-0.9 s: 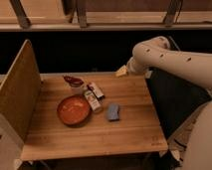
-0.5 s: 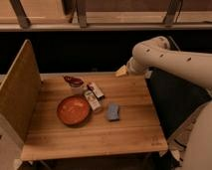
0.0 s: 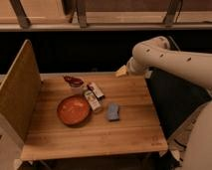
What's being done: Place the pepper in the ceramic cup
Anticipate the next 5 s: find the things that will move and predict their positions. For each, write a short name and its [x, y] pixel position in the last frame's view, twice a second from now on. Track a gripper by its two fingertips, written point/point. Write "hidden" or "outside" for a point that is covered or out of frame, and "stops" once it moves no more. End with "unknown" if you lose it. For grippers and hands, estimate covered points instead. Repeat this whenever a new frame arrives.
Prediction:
robot's right gripper: [138, 77]/[116, 79] [138, 78]/[116, 79] [138, 78]/[116, 79] [128, 71]/[107, 77] [101, 71]/[87, 85] [90, 74]/[81, 91] [90, 67]/[81, 85] [76, 67]/[70, 84] [70, 70]/[65, 85] [68, 73]/[63, 88] [68, 77]/[62, 92]

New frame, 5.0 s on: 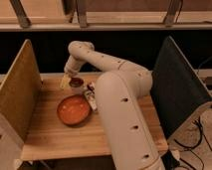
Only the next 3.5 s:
red chili pepper: [74, 81] [75, 79] [75, 76] [75, 71] [65, 65] [66, 73] [72, 78] [72, 79]
robot's right gripper: [68, 77]/[62, 92] [68, 83]/[64, 91] [67, 85]/[66, 86] [65, 72]/[65, 73] [56, 64]/[55, 65] [57, 74]/[56, 75] [63, 76]/[62, 78] [64, 72]/[58, 83]

